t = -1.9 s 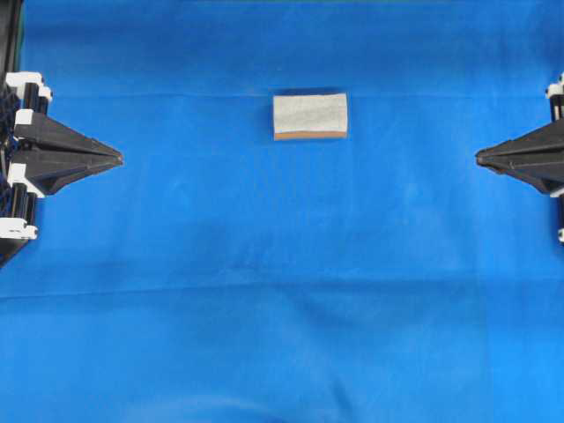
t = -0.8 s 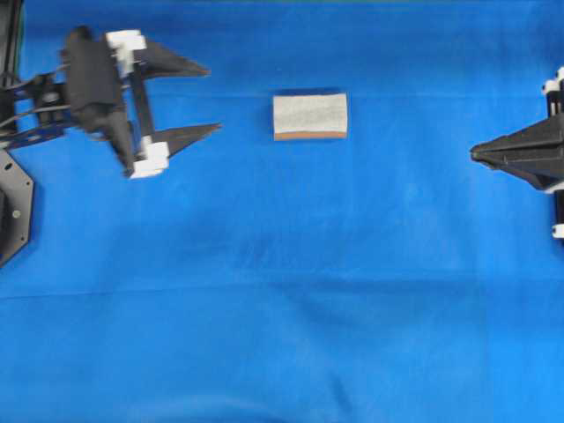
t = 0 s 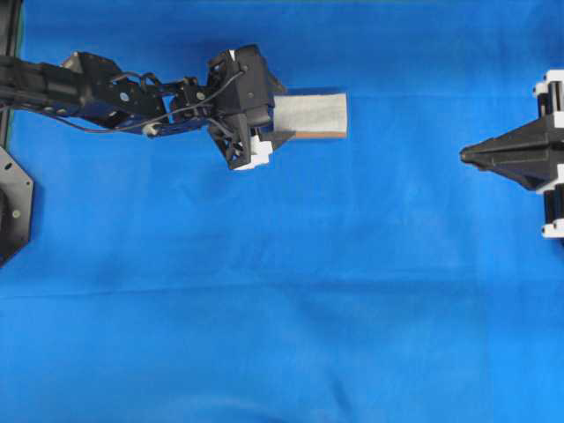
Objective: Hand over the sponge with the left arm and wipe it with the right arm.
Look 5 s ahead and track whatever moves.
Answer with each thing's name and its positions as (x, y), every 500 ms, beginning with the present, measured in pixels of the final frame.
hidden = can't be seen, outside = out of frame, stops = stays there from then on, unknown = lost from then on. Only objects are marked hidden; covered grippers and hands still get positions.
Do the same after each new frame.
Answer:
grey and orange sponge: (310, 116) (310, 116) (306, 110) (309, 149) (309, 165) (308, 166) (306, 167) (304, 167) (305, 166) (316, 165) (317, 166)
robot's left gripper: (281, 113) (283, 114) (280, 114) (278, 135) (277, 161) (277, 161) (276, 164) (276, 166) (277, 165) (265, 168) (205, 159)
robot's right gripper: (489, 153) (487, 154) (486, 154) (484, 151) (471, 148) (372, 152) (318, 155) (322, 158) (325, 160) (336, 158) (337, 159)

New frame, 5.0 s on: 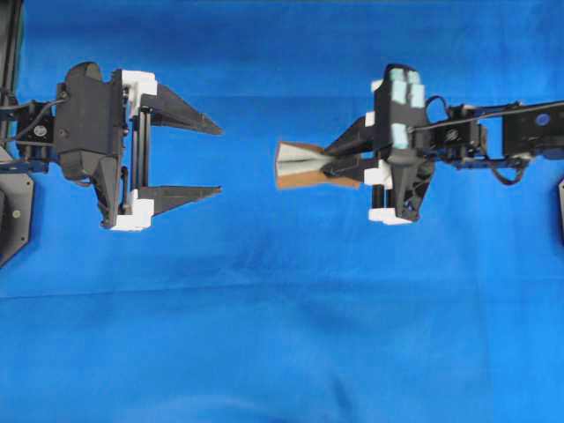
grey and orange sponge: (317, 166) (319, 188) (321, 184) (330, 127) (325, 155) (317, 205) (320, 183) (325, 148) (324, 137) (314, 210) (314, 237)
robot's right gripper: (337, 160) (333, 187) (333, 179) (344, 113) (339, 127) (332, 217) (330, 223) (341, 128) (337, 133) (326, 224) (327, 249)

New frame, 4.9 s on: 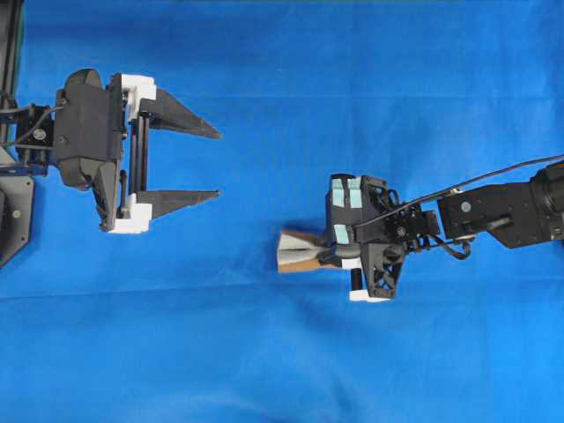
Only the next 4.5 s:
grey and orange sponge: (314, 252) (316, 181) stops
robot's left gripper: (202, 163) (202, 163) (202, 163) (202, 163) (202, 163) (202, 164) (202, 164) (193, 161) (114, 151) (52, 163)
robot's right gripper: (327, 255) (328, 175) (329, 165) (327, 170) (326, 176) (338, 157) (376, 152) (386, 150) (490, 126) (533, 151)

